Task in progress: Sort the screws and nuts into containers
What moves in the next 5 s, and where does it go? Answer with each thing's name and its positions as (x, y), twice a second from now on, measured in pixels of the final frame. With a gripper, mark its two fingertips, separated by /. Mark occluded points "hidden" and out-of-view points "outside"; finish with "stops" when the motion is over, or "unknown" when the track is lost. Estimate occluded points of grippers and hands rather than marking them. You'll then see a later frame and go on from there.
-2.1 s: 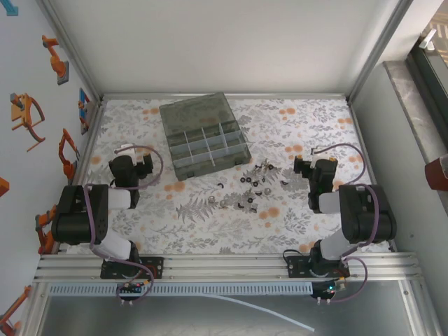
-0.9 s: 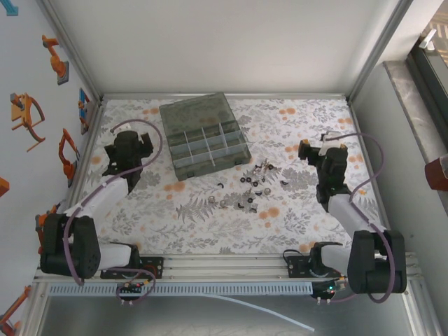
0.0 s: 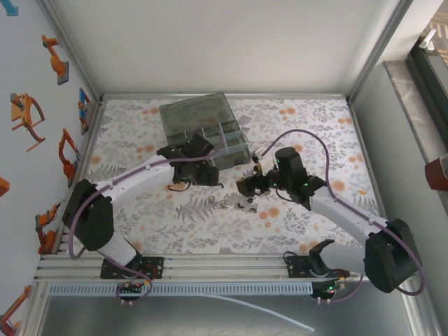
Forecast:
large silver nut: (211, 200) (211, 200) (211, 200) (211, 198) (195, 180) (179, 161) (178, 159) stops
robot's left gripper: (188, 177)/(213, 178) (205, 191)/(220, 192) (206, 196)/(217, 196) (207, 198)/(216, 198) (208, 188)/(213, 188) (180, 154)/(185, 153) (175, 152)/(180, 151) (174, 151)/(182, 150) (207, 166)/(216, 166) (219, 200)/(229, 200) (220, 203)/(228, 203)
robot's right gripper: (237, 180)/(253, 167) (234, 202)/(247, 185) (233, 201)/(245, 182) (233, 202)/(244, 183) (233, 198)/(245, 178) (221, 179)/(236, 162) (223, 182)/(238, 165) (223, 181)/(238, 164) (230, 183)/(245, 166) (237, 201)/(251, 184) (237, 201)/(250, 184)

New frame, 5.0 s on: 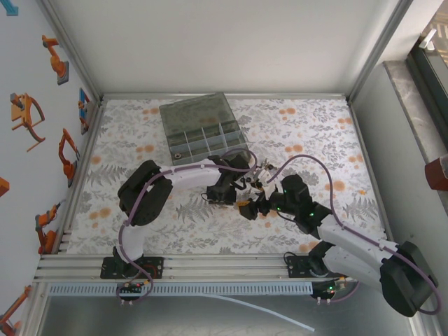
large silver nut: (223, 204) hidden hidden (177, 154) (177, 155) hidden hidden (177, 155) stops
robot's left gripper: (220, 203)/(228, 203) (216, 186)/(222, 186) (178, 153)/(183, 152) (176, 151)/(182, 150) (177, 150)/(184, 149) (204, 150)/(214, 150) (257, 175)/(266, 176) (267, 188)/(275, 190) (266, 188)/(274, 191) (266, 191)/(271, 192) (261, 178)/(266, 179)
robot's right gripper: (237, 201)/(250, 184) (235, 200)/(249, 182) (218, 180)/(232, 165) (220, 185)/(233, 169) (220, 185)/(233, 169) (232, 181)/(248, 166) (257, 200)/(276, 191) (265, 204)/(284, 197) (265, 204)/(284, 198) (265, 204)/(284, 198) (260, 201)/(279, 194)

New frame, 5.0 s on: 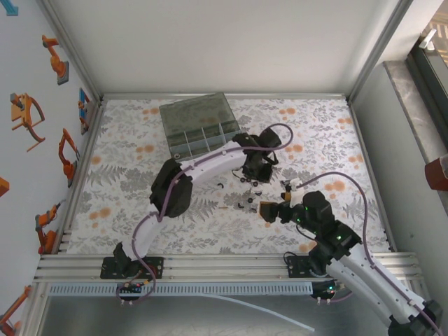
robot's left gripper: (262, 179)/(266, 180) (200, 155)/(204, 154) (178, 152)/(183, 152) (177, 149)/(184, 148) (195, 151)/(204, 151) (238, 187)/(243, 189) (248, 192)/(253, 194) (248, 194)/(252, 196) (249, 191)/(249, 191) (212, 150)/(212, 150) (197, 147)/(197, 147)
robot's right gripper: (260, 201)/(279, 194) (230, 173)/(247, 162) (227, 183)/(242, 169) (228, 183)/(243, 168) (235, 182)/(251, 168) (249, 206)/(265, 195) (251, 206)/(267, 194) (251, 206)/(266, 195) (248, 203)/(264, 192) (226, 175)/(242, 162) (229, 181)/(245, 167)

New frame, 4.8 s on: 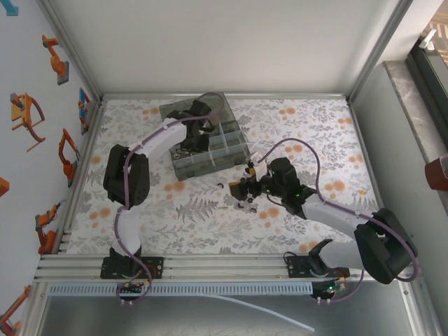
robot's left gripper: (200, 149)/(200, 149) (196, 148)/(196, 148) (195, 148)/(197, 148) (222, 154)/(226, 155) (256, 162)/(261, 164) (257, 166)/(262, 169) (258, 168)/(263, 171) (257, 172)/(260, 173) (249, 161)/(250, 162) (209, 144)/(209, 144) (198, 145)/(199, 145)
robot's right gripper: (229, 182)/(245, 169) (230, 180)/(245, 166) (230, 180)/(246, 166) (247, 170)/(266, 161) (260, 184)/(279, 178) (261, 182)/(279, 175) (260, 182)/(278, 175) (260, 182)/(278, 175) (257, 184)/(274, 175) (250, 185)/(264, 176) (237, 195)/(249, 183)

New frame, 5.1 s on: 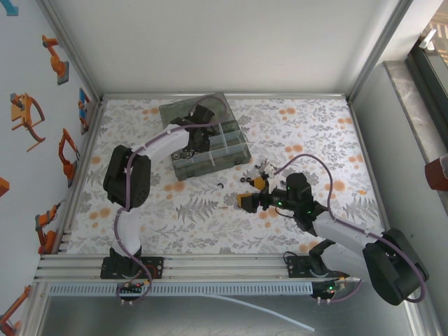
robot's left gripper: (197, 146)/(199, 146) (203, 145)/(209, 146) (257, 150)/(264, 153) (264, 160)/(269, 163) (264, 163)/(268, 165) (266, 163)/(266, 163) (241, 142)/(241, 142) (197, 147)/(197, 147) (197, 150)/(199, 150) (211, 150)/(218, 152) (241, 178)/(248, 182)
robot's right gripper: (237, 195)/(249, 182) (242, 190)/(256, 178) (264, 174)/(282, 169) (264, 174)/(283, 170) (264, 175)/(282, 170) (263, 175)/(281, 171) (253, 181)/(268, 174) (237, 191)/(250, 180) (237, 192)/(250, 181) (243, 186)/(259, 175) (255, 178)/(273, 171)

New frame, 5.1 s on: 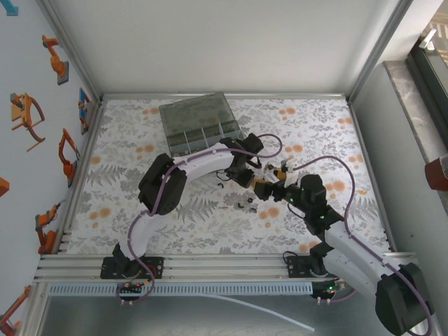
robot's left gripper: (240, 179)/(247, 183) (242, 178)/(249, 182) (242, 180)/(247, 183) (240, 171)/(244, 173) (213, 139)/(216, 140) (213, 142)/(217, 143) (218, 145)/(225, 147) (249, 171)/(256, 174) (247, 178)/(254, 181) stops

